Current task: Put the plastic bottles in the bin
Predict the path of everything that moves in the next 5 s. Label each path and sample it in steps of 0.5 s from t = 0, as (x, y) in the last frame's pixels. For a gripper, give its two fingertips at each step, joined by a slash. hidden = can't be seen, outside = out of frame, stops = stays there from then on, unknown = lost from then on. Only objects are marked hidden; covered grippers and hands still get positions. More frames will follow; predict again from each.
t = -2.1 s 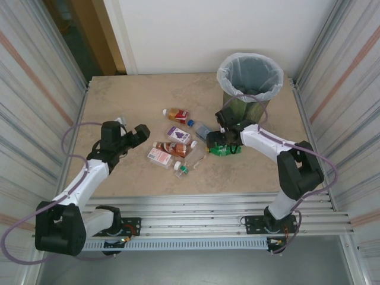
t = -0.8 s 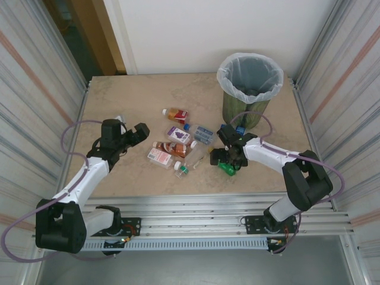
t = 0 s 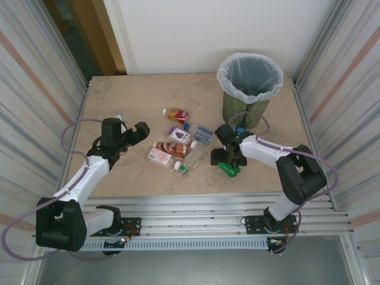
green plastic bottle: (227, 164) (227, 163) (227, 154) (233, 130) (245, 100) (256, 71) (248, 64) (246, 86) (248, 88) (250, 91) (251, 92)
robot's left gripper: (130, 137)/(146, 128) (130, 137)/(146, 128) (130, 137)/(146, 128) (127, 134)/(144, 126) (126, 133)/(143, 125) (121, 129)/(139, 122) (118, 130)/(137, 122) (118, 130)/(137, 122) (119, 131)/(138, 123) (122, 132)/(140, 124) (134, 141)/(152, 132)
robot's right gripper: (216, 162)/(236, 161) (220, 162)/(232, 162) (222, 156)/(235, 156) (213, 127)/(227, 126) (229, 95)/(243, 95) (248, 69)/(262, 71) (241, 63)/(254, 65) (238, 70)/(258, 71) (236, 69)/(259, 69) (217, 91)/(241, 86) (214, 112)/(238, 106)

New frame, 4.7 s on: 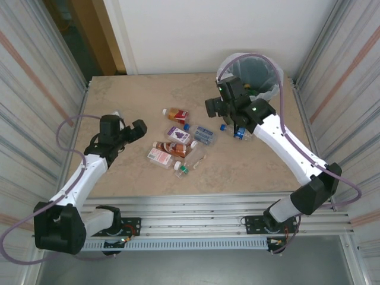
clear bottle with pink label: (163, 159) (163, 159) (163, 159) (164, 160) (164, 160) (163, 159) (161, 159) (158, 160) (155, 152) (173, 136) (184, 132)
robot's left gripper: (125, 134)/(142, 125) (139, 147)/(156, 137) (145, 151)/(162, 142) (145, 162)/(162, 151) (148, 164)/(165, 152) (154, 165)/(170, 153) (152, 163)/(167, 152) (151, 161)/(161, 154) (148, 148)/(160, 143) (170, 127)/(182, 131) (184, 124)/(194, 132)
robot's right gripper: (213, 103)/(237, 96) (215, 113)/(238, 108) (215, 114)/(239, 109) (215, 115)/(238, 111) (213, 117)/(237, 113) (214, 122)/(237, 118) (214, 123)/(236, 119) (213, 123)/(236, 119) (211, 121)/(234, 119) (194, 114)/(213, 113) (186, 114)/(201, 114)

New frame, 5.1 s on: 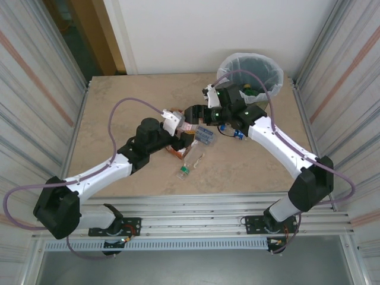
clear bottle with pink label: (186, 131) (187, 130) (199, 119) (232, 82) (250, 69) (246, 76) (247, 82) (248, 88) stops
robot's left gripper: (185, 123)/(194, 132) (186, 124)/(196, 134) (178, 114)/(195, 130) (164, 115)/(184, 126) (160, 117)/(181, 126) (158, 119)/(179, 127) (156, 121)/(177, 127) (154, 120)/(175, 123) (152, 114)/(170, 108) (166, 116)/(181, 106) (170, 119)/(184, 109)
robot's right gripper: (185, 116)/(199, 117) (184, 120)/(192, 120) (203, 105)/(210, 106) (244, 64)/(253, 68) (257, 55)/(265, 60) (248, 65)/(256, 69) (246, 62)/(261, 69) (252, 61)/(267, 67) (249, 73)/(271, 79) (247, 86)/(271, 91) (244, 91)/(268, 95)

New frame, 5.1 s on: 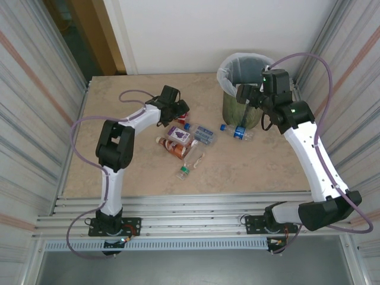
amber bottle with red label: (177, 115) (179, 114) (176, 110) (172, 106) (172, 104) (180, 108) (181, 111) (182, 114) (184, 117) (190, 112) (197, 105)
robot's left gripper: (170, 119)/(184, 110) (172, 118)/(186, 111) (171, 118)/(181, 115) (168, 115)/(178, 112) (168, 108)/(178, 107) (179, 111)/(187, 114) (180, 113)/(187, 117) (181, 115)/(187, 121) (184, 117)/(190, 124) (184, 116)/(192, 125) (171, 108)/(186, 121)
robot's right gripper: (244, 91)/(268, 95) (242, 92)/(266, 95) (242, 92)/(266, 96) (241, 95)/(265, 98) (230, 94)/(252, 98) (205, 96)/(223, 98) (195, 98)/(212, 101) (189, 101)/(202, 103) (187, 102)/(193, 103) (187, 103)/(191, 104) (199, 91)/(204, 92)

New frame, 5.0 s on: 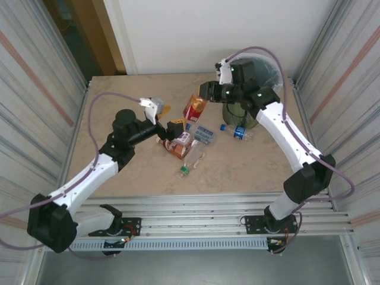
amber bottle with red label: (197, 105) (229, 73) (248, 63) (245, 74) (240, 81) (236, 80) stops
robot's left gripper: (171, 108)/(185, 121) (156, 110)/(174, 121) (147, 113)/(167, 120) (144, 115)/(165, 121) (143, 116)/(163, 121) (143, 118)/(163, 122) (138, 123)/(158, 121) (143, 135)/(162, 129) stops
robot's right gripper: (200, 90)/(205, 91) (237, 59)/(242, 61) (259, 48)/(265, 51) (250, 62)/(256, 64) (242, 66)/(255, 71) (240, 65)/(257, 70) (226, 90)/(249, 90) (234, 123)/(257, 122) (248, 135)/(267, 141) (249, 127)/(259, 132) (250, 127)/(257, 131)

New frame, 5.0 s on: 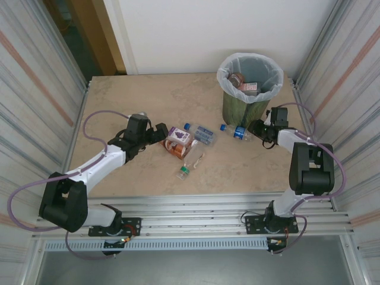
water bottle with bright blue label: (237, 132) (233, 136) (229, 137) (225, 139) (223, 141) (227, 140) (242, 134) (269, 106) (264, 73) (255, 66) (254, 87)
robot's right gripper: (250, 127)/(257, 131) (244, 135)/(250, 139) (231, 146)/(239, 149) (229, 141)/(244, 145) (216, 139)/(232, 144) (221, 141)/(229, 145) (234, 141)/(244, 144) (267, 125)/(278, 131) (259, 81)/(270, 83) (250, 69)/(261, 70) (243, 77)/(259, 78)

